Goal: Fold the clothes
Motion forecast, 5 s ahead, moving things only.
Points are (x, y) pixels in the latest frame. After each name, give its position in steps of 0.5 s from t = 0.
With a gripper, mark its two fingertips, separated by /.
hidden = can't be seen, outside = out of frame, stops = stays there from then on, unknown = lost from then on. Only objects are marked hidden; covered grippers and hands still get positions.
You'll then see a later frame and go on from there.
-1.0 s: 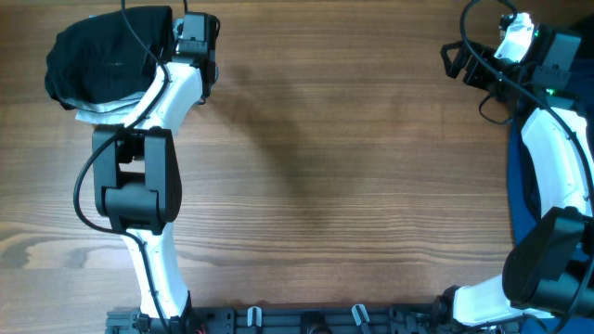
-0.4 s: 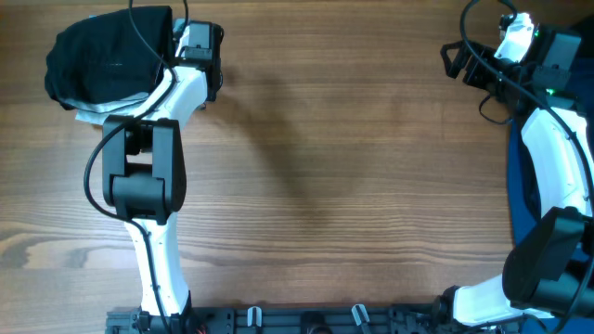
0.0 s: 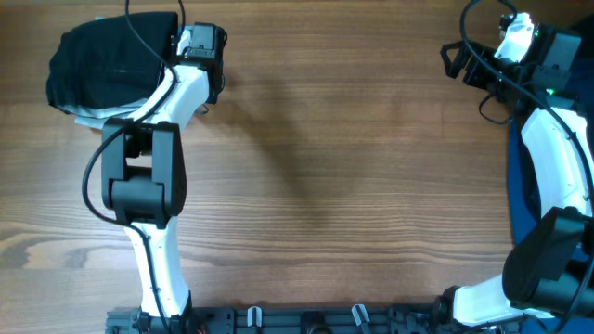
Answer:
folded black garment: (115, 60) (125, 63) (131, 82) (131, 82) (131, 82) (121, 82) (97, 82) (91, 82) stops
folded light blue garment: (124, 71) (131, 73) (136, 88) (136, 88) (136, 88) (128, 87) (103, 88) (97, 88) stops
robot's left gripper: (160, 85)/(161, 85) (149, 75)/(150, 75) (163, 89)/(202, 94) (185, 92)/(185, 92) (192, 66)/(192, 66) (184, 98)/(184, 98) (152, 89)/(166, 85) (131, 34)/(174, 15) stops
robot's right gripper: (443, 50)/(480, 61) (443, 50)/(480, 61) (443, 50)/(480, 61) (443, 50)/(479, 61) (443, 50)/(480, 61) (443, 50)/(479, 61) (443, 50)/(480, 61) (443, 50)/(480, 61) (418, 47)/(459, 52) (430, 233)/(488, 184) (397, 179)/(446, 159)

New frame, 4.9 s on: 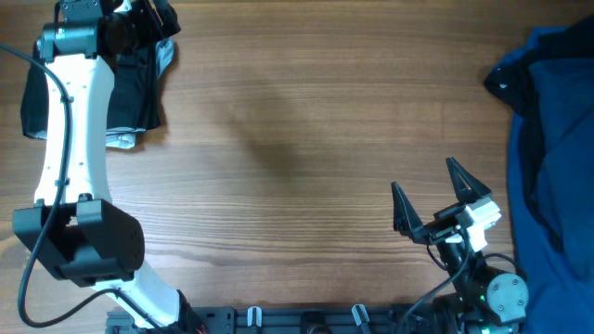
robot's left gripper: (131, 34)/(174, 15) (131, 34)/(174, 15) (131, 34)/(174, 15) (131, 34)/(174, 15) (73, 94)/(136, 76) (153, 174)/(196, 169) (151, 181)/(194, 174) (143, 181)/(190, 174) stops
robot's right gripper: (396, 183)/(446, 159) (401, 176)/(449, 162) (407, 175)/(455, 168) stops

